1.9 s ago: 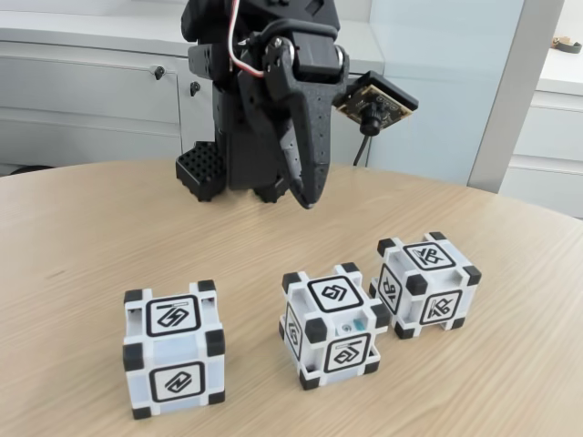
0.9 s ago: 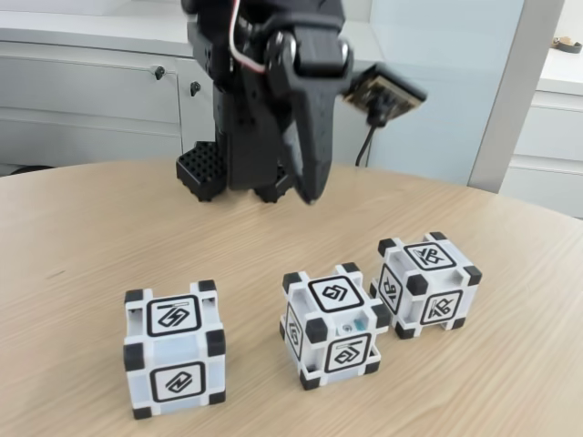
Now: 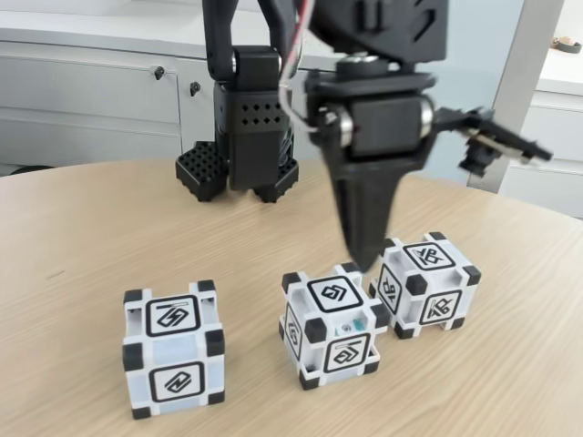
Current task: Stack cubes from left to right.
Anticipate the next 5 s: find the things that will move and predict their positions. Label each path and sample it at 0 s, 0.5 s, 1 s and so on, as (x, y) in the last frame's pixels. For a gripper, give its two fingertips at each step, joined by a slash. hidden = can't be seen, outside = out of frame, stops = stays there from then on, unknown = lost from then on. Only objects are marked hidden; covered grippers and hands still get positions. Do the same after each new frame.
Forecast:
white cube with crossed-line symbols: (425, 284) (425, 284) (425, 284) (434, 291) (449, 290) (470, 177) (257, 152) (153, 181) (145, 231) (130, 261) (177, 263)
black robot gripper: (359, 264)/(365, 271) (390, 233)/(440, 268) (384, 225)/(447, 280) (407, 253)/(468, 313) (428, 264)/(494, 325) (432, 160)/(524, 197) (252, 147)/(276, 183) (166, 178)/(153, 222) (161, 223)/(143, 277) (148, 249)/(124, 310) (186, 251)/(181, 313)

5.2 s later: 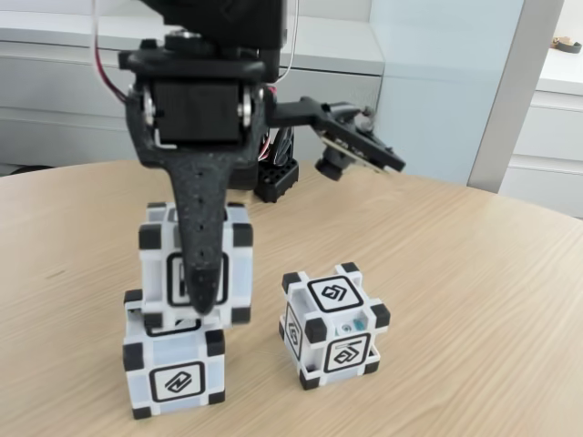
white cube with crossed-line symbols: (196, 264) (183, 259) (170, 254) (166, 252) (168, 269) stops
white cube with teal marks: (333, 324) (333, 324) (333, 324) (333, 324) (333, 324) (333, 324) (325, 312) (319, 290) (335, 231) (311, 116) (252, 130)
black robot gripper: (200, 252)/(204, 314) (189, 248)/(189, 309) (177, 244)/(173, 303) (173, 242)/(169, 302) (174, 242)/(165, 318) (298, 224)/(373, 275) (320, 250)/(387, 304) (311, 272)/(345, 327) (320, 209)/(369, 255) (288, 101)/(351, 121) (242, 119)/(282, 145)

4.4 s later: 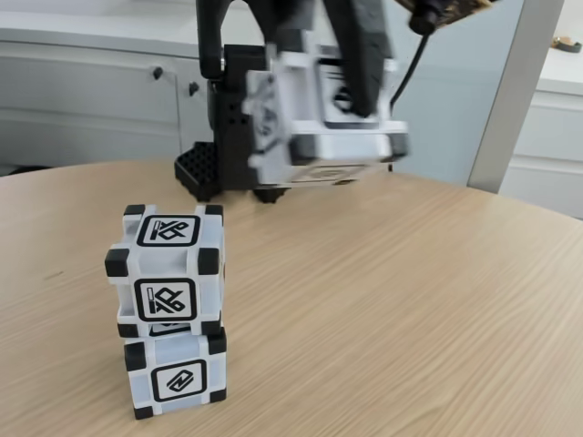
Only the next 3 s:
white cube with teal marks: (322, 113) (264, 127) (205, 142) (170, 159) (173, 180) (179, 190) (184, 203)
black robot gripper: (297, 97)/(364, 117) (251, 115)/(295, 140) (206, 133)/(226, 164) (179, 151)/(186, 187) (181, 168)/(189, 208) (185, 173)/(200, 215) (193, 130)/(217, 144)

